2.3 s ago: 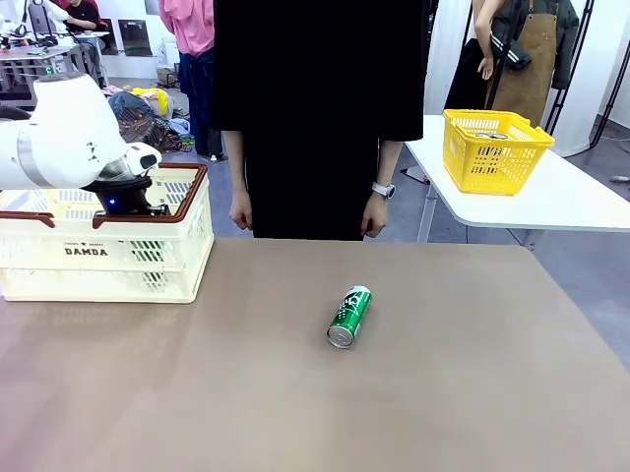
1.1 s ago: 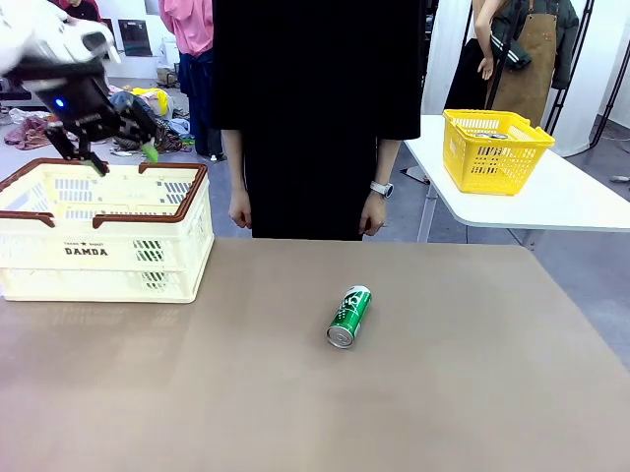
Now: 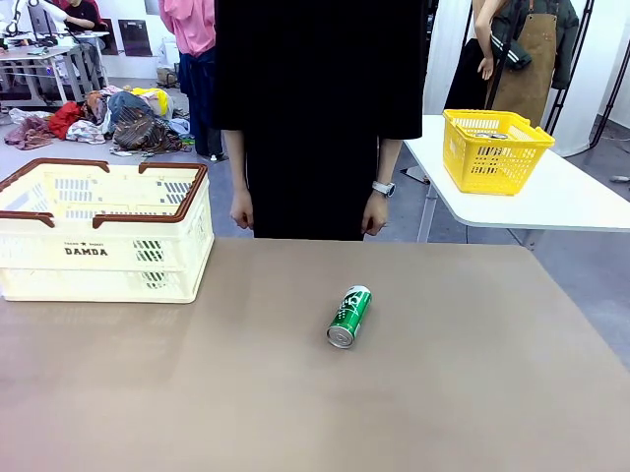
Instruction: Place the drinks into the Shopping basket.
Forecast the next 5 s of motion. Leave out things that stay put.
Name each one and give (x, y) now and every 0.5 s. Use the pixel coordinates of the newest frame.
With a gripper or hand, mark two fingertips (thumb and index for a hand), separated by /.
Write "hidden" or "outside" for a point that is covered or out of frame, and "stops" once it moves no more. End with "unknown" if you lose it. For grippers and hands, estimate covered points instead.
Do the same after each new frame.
blue Pocari Sweat can: (481, 155) (481, 155) (481, 155) (481, 155) (481, 155) (481, 155) (481, 155) (481, 155) (481, 155) (495, 108) (447, 114)
human hand on the left: (251, 227)/(244, 228) (252, 227)/(245, 228) (252, 227)/(245, 228) (252, 227)/(245, 228) (252, 227)/(245, 228) (253, 228)/(246, 228) (262, 233)/(255, 234) outside outside outside outside
human hand on the right: (362, 232)/(371, 234) (363, 232)/(372, 234) (363, 232)/(372, 234) (363, 232)/(372, 234) (363, 232)/(372, 234) (363, 230)/(372, 233) (386, 189)/(394, 194) (422, 160)/(431, 164) (466, 139)/(478, 140) (489, 95)/(506, 86) (439, 101)/(458, 97)
robot's left gripper: outside outside outside outside outside (149, 154)/(132, 204) (334, 276)/(284, 288) (373, 326)/(330, 315) (387, 318)/(347, 302) (377, 315)/(342, 295) (368, 317)/(334, 298)

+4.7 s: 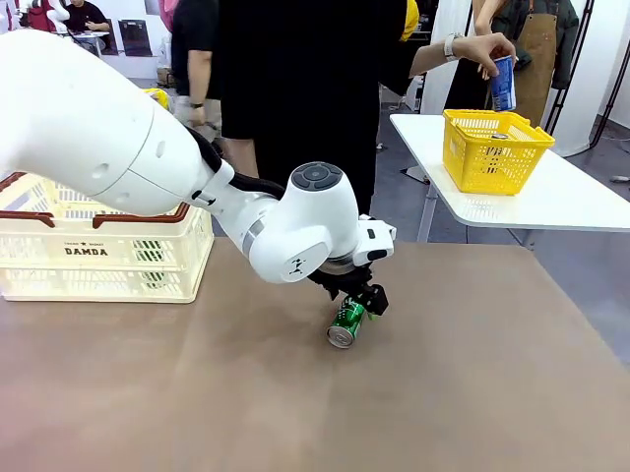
green soda can: (348, 316) (342, 316) (280, 306) (132, 278) (3, 247) hidden hidden hidden (55, 175) (71, 208) (73, 227)
blue Pocari Sweat can: (502, 84) (410, 135) (352, 183) (346, 231) (349, 285) (351, 292) stops
human hand on the left: outside outside outside (249, 224)/(242, 225) (247, 221)/(240, 222) (247, 220)/(240, 221) (254, 220)/(247, 222) (263, 221)/(256, 223) (269, 223)/(262, 224) (269, 222)/(263, 224) (263, 223)/(256, 224)
human hand on the right: (495, 75)/(515, 61) (402, 119)/(421, 121) (343, 161)/(361, 174) (337, 205)/(355, 222) (339, 252)/(360, 275) (346, 251)/(378, 271) (360, 245)/(386, 259) (376, 237)/(390, 244) (380, 232)/(387, 235) (376, 231)/(383, 234) (370, 228)/(377, 231)
robot's left gripper: (373, 314)/(339, 294) (364, 317)/(336, 300) (339, 317)/(317, 305) (158, 297)/(137, 285) outside outside outside (25, 136)/outside (78, 174)/(55, 179) (87, 206)/(64, 210) (89, 222)/(65, 226)

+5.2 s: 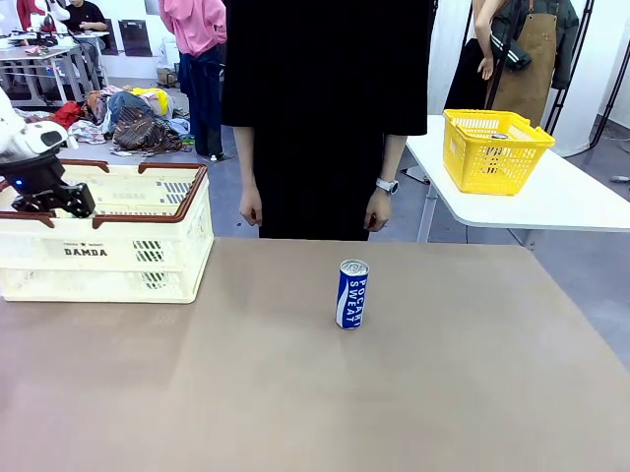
green soda can: (74, 233) (79, 241) (85, 249) (92, 267) (96, 269) stops
robot's left gripper: (91, 229)/(68, 232) (102, 238)/(80, 242) (102, 241)/(80, 244) (109, 256)/(87, 259) (116, 259)/(93, 262) (116, 235)/(79, 239) (88, 139)/(46, 155) (27, 118)/outside outside stops

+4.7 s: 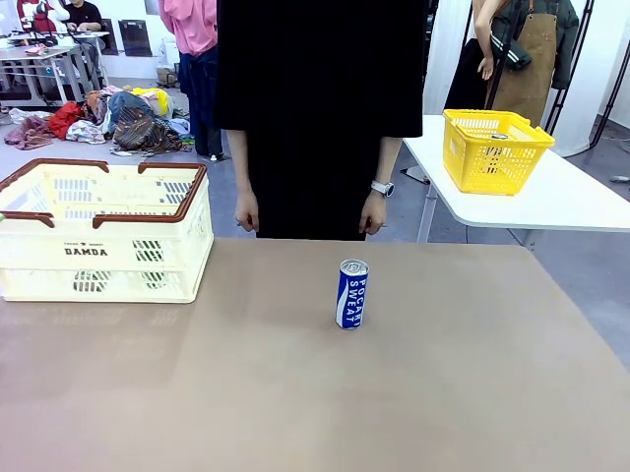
blue Pocari Sweat can: (496, 157) (496, 157) (496, 157) (496, 157) (496, 157) (496, 157) (496, 157) (496, 157) (501, 125) (472, 119) (419, 196)
human hand on the left: (257, 230)/(249, 231) (257, 230)/(249, 231) (257, 230)/(249, 231) (257, 230)/(249, 231) (258, 231)/(250, 232) (265, 233)/(257, 234) (283, 235)/(275, 237) (287, 235)/(279, 237) (282, 235)/(274, 237) (272, 233)/(264, 234) (259, 226)/(251, 227)
human hand on the right: (359, 232)/(368, 234) (359, 232)/(368, 234) (360, 231)/(369, 234) (360, 231)/(370, 234) (361, 230)/(371, 233) (369, 218)/(377, 221) (429, 159)/(440, 159) (494, 128)/(509, 126) (495, 112)/(514, 106) (462, 110)/(486, 103) (408, 179)/(431, 184)
robot's left gripper: outside outside outside outside (101, 193)/(63, 232) (293, 192)/(241, 207) (353, 247)/(304, 245) (366, 259)/(317, 255) (380, 257)/(331, 252) (380, 263)/(333, 257) (322, 182)/(266, 190)

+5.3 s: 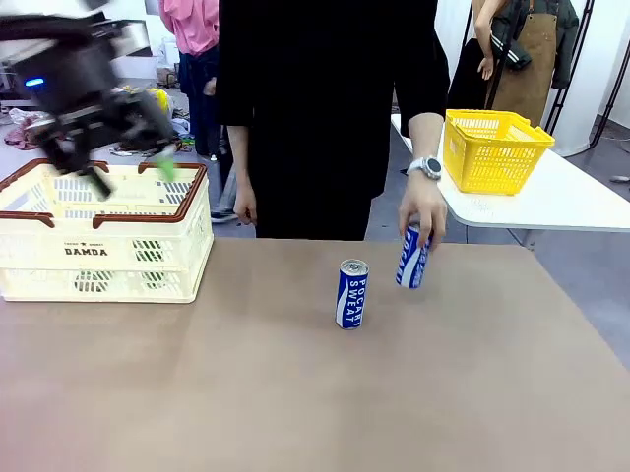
blue Pocari Sweat can: (351, 294) (351, 294) (351, 294) (351, 294) (351, 294) (351, 294) (351, 294) (350, 294) (344, 286) (312, 248) (264, 261)
blue Pocari Sweat can: (413, 255) (416, 263) (419, 272) (420, 277) stops
human hand on the left: (255, 222)/(247, 223) (255, 223)/(247, 224) (256, 225)/(248, 225) (256, 225)/(249, 226) (257, 225)/(250, 226) (258, 225)/(251, 226) (263, 226)/(256, 227) (268, 226)/(261, 227) (267, 223)/(260, 224) (259, 221)/(253, 223) outside
human hand on the right: (403, 233)/(421, 244) (396, 227)/(411, 235) (390, 222)/(401, 226) (385, 220)/(393, 222) (382, 223)/(390, 225) (380, 227)/(387, 227) (379, 230)/(386, 232) (380, 230)/(387, 234) (377, 228)/(384, 232) (369, 226)/(377, 230) (364, 228)/(373, 231)
robot's left gripper: (182, 177)/(124, 191) (112, 224)/(60, 246) (219, 220)/(163, 229) (314, 223)/(264, 225) (367, 250)/(320, 246) (379, 273)/(333, 268) (376, 282)/(331, 276) (365, 285)/(338, 282) (366, 284)/(339, 280) (344, 234)/(311, 229) (265, 257)/(228, 250)

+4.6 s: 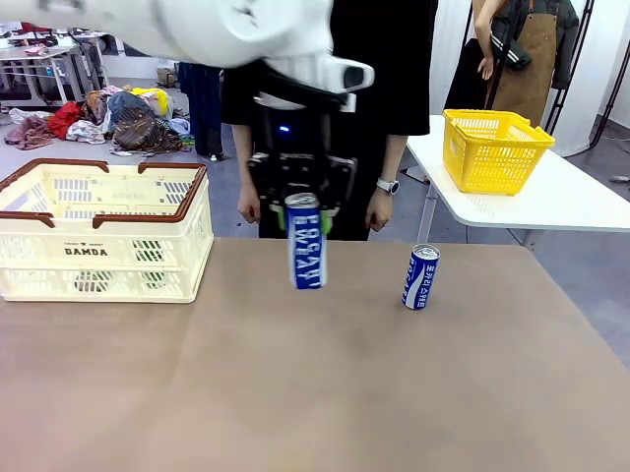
blue Pocari Sweat can: (306, 241) (254, 266) (255, 242) (148, 152) (81, 148) (92, 189) (111, 224) (119, 233) (121, 235) stops
robot's left gripper: (329, 230)/(294, 226) (273, 255)/(237, 248) (280, 237)/(245, 230) (167, 132)/(134, 125) (90, 137)/(56, 131) (108, 189)/(77, 189) (126, 213)/(97, 215) (133, 222)/(106, 224) (136, 226)/(109, 227) stops

